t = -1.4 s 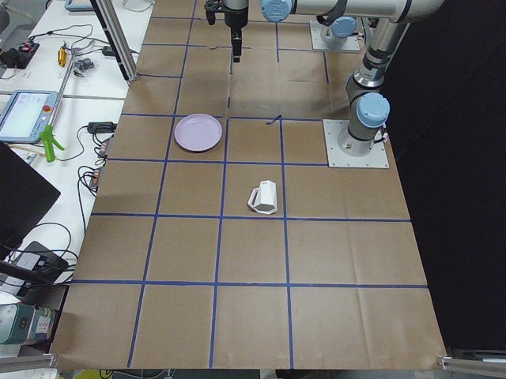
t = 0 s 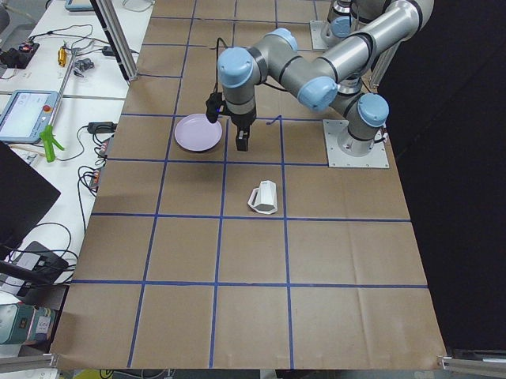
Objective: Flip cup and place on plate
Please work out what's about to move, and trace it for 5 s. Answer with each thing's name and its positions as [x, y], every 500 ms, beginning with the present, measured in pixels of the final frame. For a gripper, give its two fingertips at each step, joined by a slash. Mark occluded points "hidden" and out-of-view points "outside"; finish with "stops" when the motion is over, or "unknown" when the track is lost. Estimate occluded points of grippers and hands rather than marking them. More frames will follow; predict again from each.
white faceted cup: [264, 197] [264, 197] [264, 197] [264, 197] hidden hidden hidden [208, 115] [204, 119] [201, 123] [203, 124]
robot gripper: [242, 151]/[243, 147] [251, 169]/[252, 164] [260, 188]/[260, 182] [263, 193]/[263, 186] [259, 183]/[259, 177] [255, 173]/[255, 167] [236, 143]/[234, 138] [216, 111]/[213, 108] [209, 110]/[205, 106] [205, 115]/[200, 110] [206, 115]/[199, 108]

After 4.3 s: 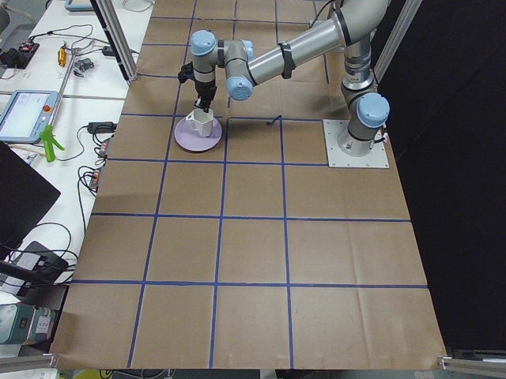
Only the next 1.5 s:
robot gripper: [206, 113]/[202, 109] [205, 119]/[198, 112] [208, 106]/[202, 100] [211, 91]/[207, 86]

